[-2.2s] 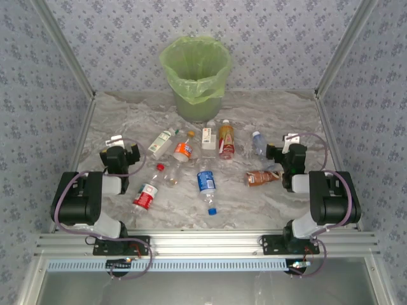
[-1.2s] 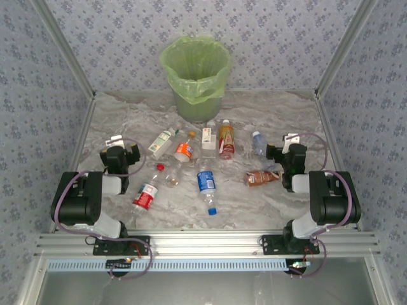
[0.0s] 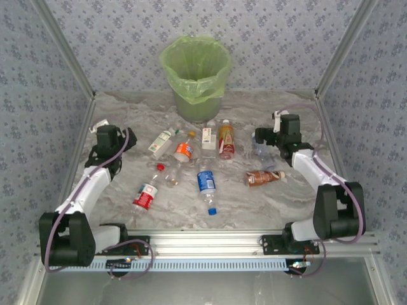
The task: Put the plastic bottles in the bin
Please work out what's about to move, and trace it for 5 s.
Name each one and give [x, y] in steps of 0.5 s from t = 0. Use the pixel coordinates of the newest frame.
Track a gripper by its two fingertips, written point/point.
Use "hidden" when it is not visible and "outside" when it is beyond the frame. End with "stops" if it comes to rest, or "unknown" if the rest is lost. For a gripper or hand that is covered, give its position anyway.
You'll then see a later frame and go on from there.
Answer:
clear bluish bottle with white cap: [263, 151] [263, 151] [263, 151] [264, 151] [267, 149] [270, 142] [252, 105] [229, 69] [216, 52] [213, 53] [213, 63]
robot's left gripper: [106, 142]/[126, 130] [112, 149]/[131, 136] [112, 154]/[130, 140] [115, 157]/[133, 142] [113, 160]/[130, 144] [114, 157]/[131, 142] [122, 150]/[138, 136] [123, 152]/[139, 138] [124, 154]/[140, 140] stops
robot's right gripper: [261, 129]/[283, 129] [253, 142]/[274, 141] [255, 143]/[270, 142] [257, 145]/[271, 145] [264, 143]/[274, 143] [268, 133]/[278, 135] [254, 103]/[262, 104] [220, 50]/[227, 50] [210, 37]/[218, 37] [205, 47]/[216, 45] [206, 57]/[217, 54]

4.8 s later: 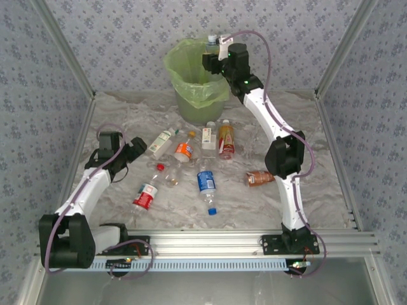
clear bottle with red label and cap: [148, 191] [148, 191] [148, 191] [148, 191] [148, 191] [151, 193] [151, 193] [148, 189] [140, 184] [133, 160] [140, 127]
robot's left gripper: [124, 156]/[141, 142] [124, 156]/[141, 142] [123, 159]/[141, 146] [126, 173]/[145, 161] [132, 191]/[152, 180] [139, 197]/[161, 191] [144, 194]/[161, 192] [145, 190]/[159, 188] [135, 189]/[146, 184] [130, 157]/[140, 152] [138, 131]/[148, 127]
robot's right gripper: [205, 52]/[216, 50] [206, 63]/[218, 60] [207, 62]/[222, 59] [218, 70]/[237, 65] [232, 98]/[256, 94] [236, 100]/[260, 100] [236, 101]/[260, 101] [239, 106]/[264, 107] [251, 107]/[277, 109] [252, 114]/[277, 118] [256, 111]/[280, 118]

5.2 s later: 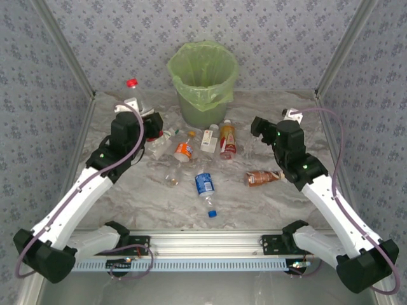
clear bottle with red label and cap: [145, 115] [161, 82] [176, 58] [189, 46] [194, 58] [193, 63] [197, 75] [203, 90] stops
robot's left gripper: [145, 115]/[156, 112] [163, 83]/[174, 81] [176, 51]/[186, 49] [189, 42]/[199, 42] [191, 54]/[203, 56] [190, 60]/[203, 61] [191, 63]/[207, 63] [191, 66]/[211, 65] [183, 68]/[204, 68] [159, 88]/[182, 87] [134, 114]/[156, 106]
robot's right gripper: [259, 117]/[282, 125] [260, 120]/[282, 129] [265, 122]/[287, 131] [270, 125]/[292, 135] [271, 132]/[294, 141] [271, 133]/[295, 142] [271, 134]/[295, 143] [272, 141]/[295, 151] [280, 155]/[298, 172] [281, 160]/[292, 181] [269, 162]/[277, 184]

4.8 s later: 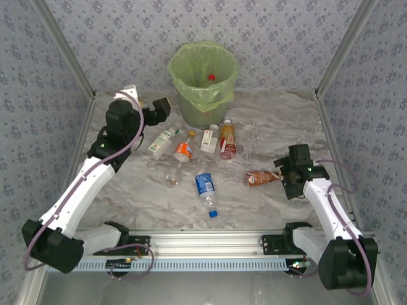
brown coffee bottle: [263, 178] [263, 178] [263, 178] [263, 178] [264, 176] [267, 169] [262, 148] [243, 110] [225, 76] [219, 59] [220, 65]
robot's left gripper: [141, 102]/[163, 96] [128, 127]/[150, 118] [125, 132]/[147, 122] [122, 135]/[143, 123] [122, 138]/[143, 126] [122, 138]/[143, 126] [123, 141]/[144, 129] [123, 146]/[144, 134] [122, 152]/[141, 139] [120, 154]/[139, 141] [119, 156]/[138, 142]
robot's right gripper: [279, 165]/[288, 187] [263, 161]/[269, 183] [259, 163]/[262, 183] [259, 167]/[262, 185] [259, 170]/[261, 182] [264, 162]/[267, 174] [255, 142]/[263, 150] [237, 106]/[246, 111] [216, 72]/[226, 75] [212, 54]/[223, 55] [214, 67]/[226, 66]

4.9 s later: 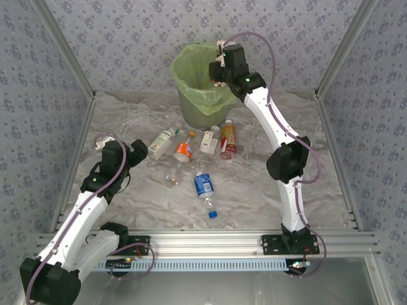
brown coffee bottle: [220, 65] hidden hidden hidden hidden hidden hidden [218, 97] stops
clear bottle with white and green label: [163, 142] [163, 142] [163, 142] [163, 142] [163, 142] [163, 142] [164, 142] [164, 142] [160, 140] [160, 140] [157, 136]
robot's left gripper: [119, 156]/[138, 142] [119, 157]/[137, 143] [119, 158]/[137, 144] [121, 160]/[140, 147] [129, 158]/[150, 149] [138, 150]/[158, 144] [145, 139]/[165, 140] [156, 138]/[173, 146] [155, 141]/[167, 147] [156, 142]/[166, 146] [154, 140]/[164, 142]
robot's right gripper: [214, 64]/[226, 64] [213, 71]/[226, 69] [209, 78]/[226, 74] [207, 80]/[227, 74] [210, 72]/[234, 66] [227, 96]/[253, 94] [229, 105]/[253, 105] [231, 103]/[255, 103] [232, 104]/[257, 104] stops

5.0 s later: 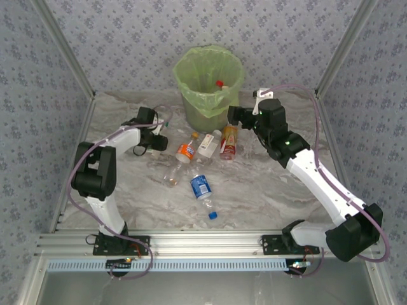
clear bottle with white and green label: [157, 136] [153, 129] [149, 119] [145, 103] [150, 78] [166, 46] [177, 37] [187, 33] [195, 40] [203, 68] [210, 90]
robot's left gripper: [154, 140]/[164, 142] [151, 137]/[162, 137] [150, 126]/[161, 125] [144, 108]/[155, 105] [150, 84]/[161, 81] [168, 52]/[178, 50] [181, 41]/[192, 39] [187, 34]/[198, 32] [193, 43]/[203, 42] [194, 51]/[206, 50] [190, 47]/[210, 46]
robot's right gripper: [233, 105]/[257, 105] [233, 105]/[258, 106] [231, 109]/[253, 111] [234, 106]/[255, 110] [236, 106]/[257, 110] [238, 106]/[259, 110] [240, 109]/[261, 113] [242, 110]/[263, 115] [243, 110]/[264, 115] stops

